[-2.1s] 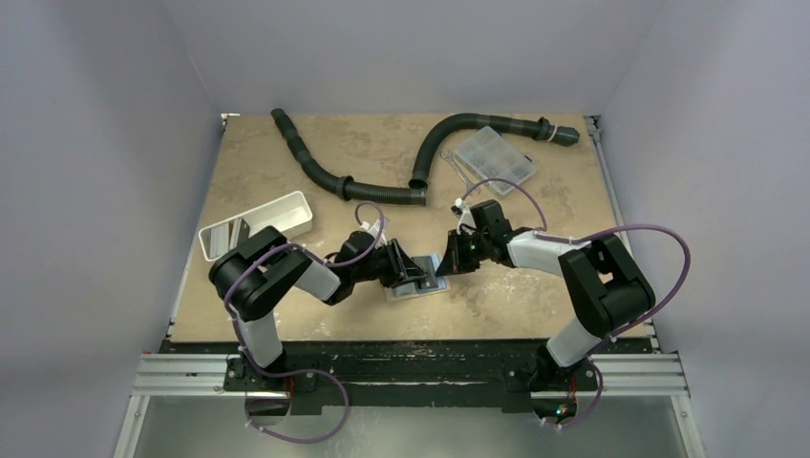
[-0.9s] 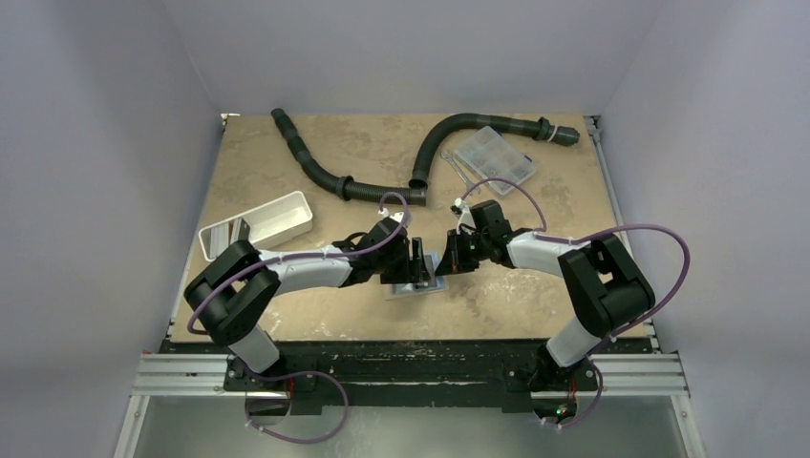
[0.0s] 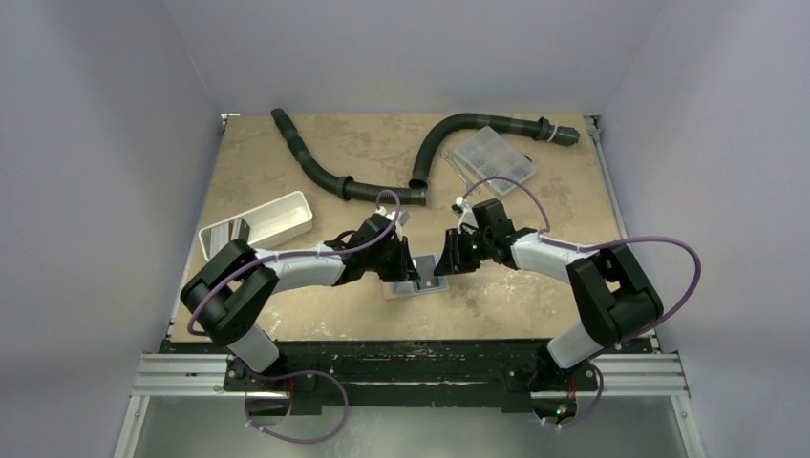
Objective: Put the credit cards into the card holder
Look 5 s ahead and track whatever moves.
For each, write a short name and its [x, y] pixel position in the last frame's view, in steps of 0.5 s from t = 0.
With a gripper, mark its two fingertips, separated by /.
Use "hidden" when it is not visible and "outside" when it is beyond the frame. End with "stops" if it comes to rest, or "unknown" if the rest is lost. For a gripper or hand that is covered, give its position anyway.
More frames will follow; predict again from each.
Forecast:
black credit card: [425, 271] [425, 271] [426, 271] [425, 269] [419, 266] [407, 267] [399, 273] stops
robot's left gripper: [418, 278]/[419, 277] [417, 281]/[417, 281] [417, 281]/[418, 281] [417, 281]/[418, 281] [416, 281]/[417, 281] [398, 277]/[409, 276] [364, 258]/[380, 255] [379, 256]/[396, 250] [247, 213]/[277, 199] [225, 229]/[256, 224] [224, 235]/[248, 233]
robot's right gripper: [435, 272]/[439, 272] [433, 274]/[441, 274] [434, 274]/[441, 274] [431, 274]/[437, 274] [420, 272]/[426, 272] [412, 278]/[419, 279] [392, 275]/[405, 274] [418, 281]/[431, 278] [420, 272]/[438, 265] [411, 282]/[427, 274] [411, 282]/[426, 274]

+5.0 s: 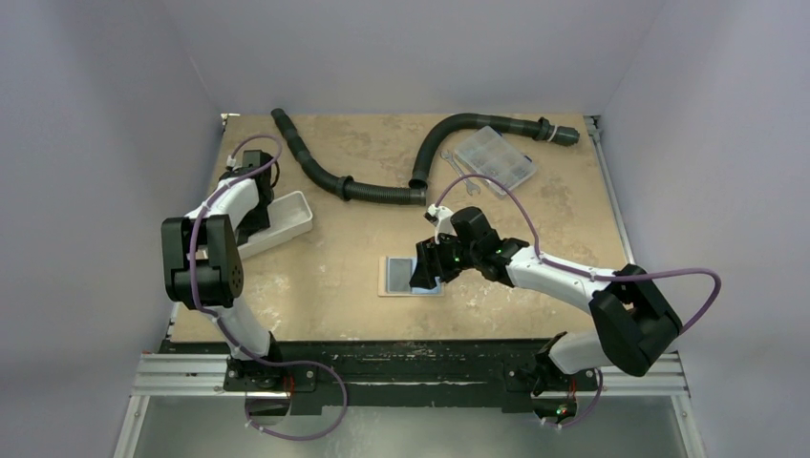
black credit card: [242, 232] [242, 232] [242, 232] [242, 232] [242, 230] [249, 217] [302, 184] [398, 200] [420, 225] [433, 274] [428, 281]
robot's left gripper: [224, 236]/[248, 233] [228, 235]/[239, 234] [232, 234]/[237, 234] [231, 232]/[235, 232] [232, 231]/[234, 230] [238, 223]/[239, 222] [297, 178]/[299, 177] [391, 204]/[392, 204] [407, 224]/[408, 224] [406, 260]/[406, 259] [397, 281]/[398, 281]
robot's right gripper: [411, 282]/[426, 274] [410, 284]/[425, 275] [409, 285]/[424, 276] [409, 285]/[424, 276] [409, 285]/[424, 276] [411, 285]/[426, 276] [405, 272]/[421, 266] [417, 211]/[424, 212] [425, 222]/[425, 222] [438, 271]/[438, 271] [433, 278]/[433, 278]

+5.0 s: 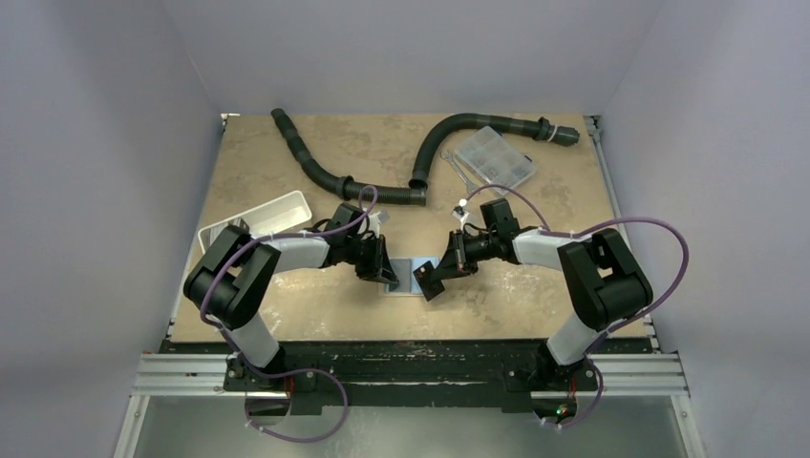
black credit card: [428, 281] [425, 281] [421, 276] [416, 269] [414, 269] [411, 269] [412, 271] [409, 272] [401, 275] stops
robot's left gripper: [397, 281]/[398, 281] [397, 282]/[397, 282] [397, 282]/[398, 282] [398, 282]/[398, 282] [398, 282]/[398, 282] [395, 278]/[399, 277] [385, 279]/[386, 279] [385, 281]/[386, 281] [378, 281]/[379, 281] [384, 283]/[385, 283] [339, 261]/[364, 256]
robot's right gripper: [432, 277]/[432, 277] [429, 278]/[429, 278] [424, 271]/[424, 271] [418, 265]/[418, 265] [417, 267]/[417, 267] [414, 268]/[414, 268] [409, 261]/[422, 262] [403, 272]/[412, 271] [401, 276]/[411, 276] [398, 279]/[408, 279] [409, 264]/[426, 259]

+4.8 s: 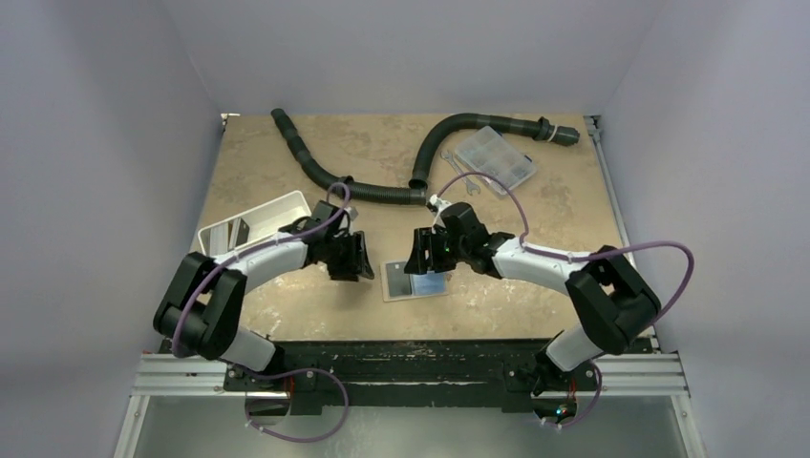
black credit card: [240, 232] hidden hidden hidden hidden hidden hidden hidden hidden hidden [299, 208]
robot's left gripper: [359, 278]/[373, 275] [270, 218]/[304, 216] [224, 220]/[255, 222] [219, 225]/[250, 226] [221, 232]/[243, 232] [225, 232]/[239, 232] [227, 231]/[236, 232] [227, 229]/[233, 229] [231, 228]/[234, 228] [241, 218]/[243, 218] [300, 200]/[301, 200]
robot's right gripper: [406, 269]/[422, 267] [410, 270]/[425, 263] [401, 281]/[414, 271] [398, 284]/[412, 273] [398, 284]/[412, 273] [398, 285]/[411, 274] [397, 285]/[411, 275] [397, 285]/[411, 275] [397, 286]/[411, 275] [404, 277]/[418, 268] [419, 274]/[433, 269]

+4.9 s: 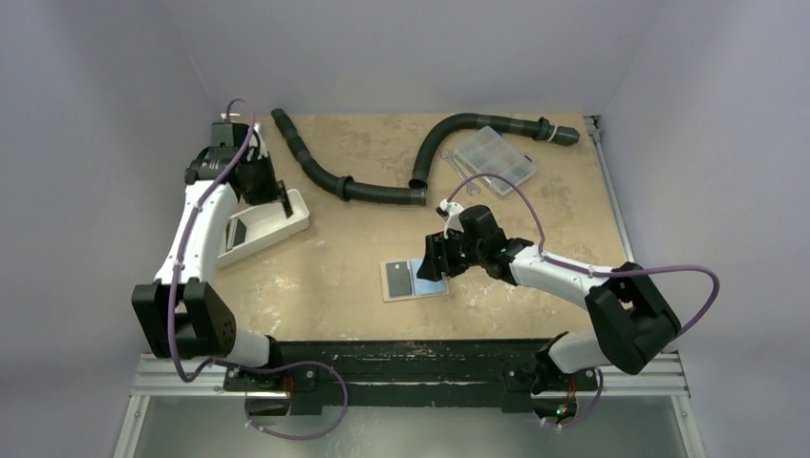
black credit card: [285, 200] [403, 271] [405, 291] [409, 285] [410, 278] [412, 273] [423, 274] [430, 275] stops
robot's left gripper: [283, 199]/[284, 198] [396, 269]/[397, 268] [398, 286]/[398, 286] [403, 280]/[404, 280] [404, 272]/[405, 271] [410, 272]/[410, 272] [419, 272]/[420, 272] [420, 272]/[420, 272] [424, 273]/[425, 273] [409, 268]/[420, 266] [423, 272]/[423, 272]
robot's right gripper: [418, 274]/[433, 268] [435, 273]/[435, 273] [437, 270]/[437, 270] stops

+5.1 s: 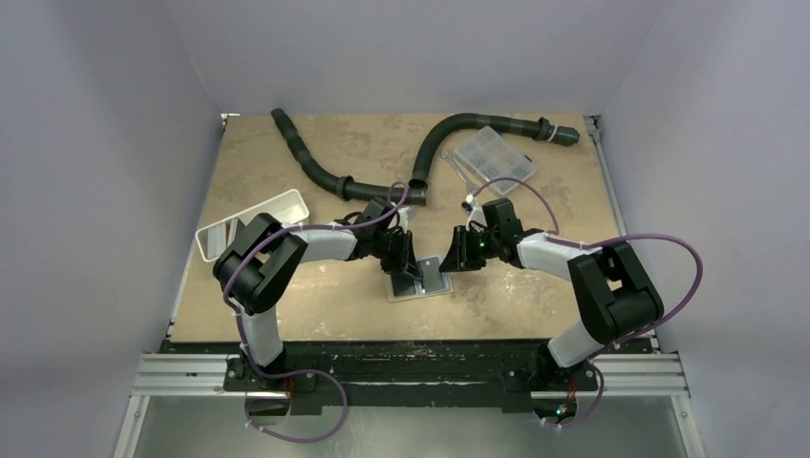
black credit card: [432, 275] [432, 275] [432, 275] [426, 275] [418, 275] [406, 280] [396, 283] stops
robot's left gripper: [420, 277]/[421, 277] [420, 277]/[421, 277] [420, 278]/[421, 278] [419, 277]/[421, 277] [399, 269]/[407, 268] [351, 248]/[364, 246] [280, 223]/[306, 211] [228, 235]/[261, 222] [216, 236]/[248, 232] [220, 236]/[238, 235] [226, 234]/[232, 234]
robot's right gripper: [440, 268]/[444, 269] [438, 270]/[444, 270] [437, 271]/[443, 272] [430, 272]/[436, 273] [416, 277]/[423, 276] [401, 275]/[412, 274] [384, 283]/[397, 280] [389, 278]/[402, 271] stops

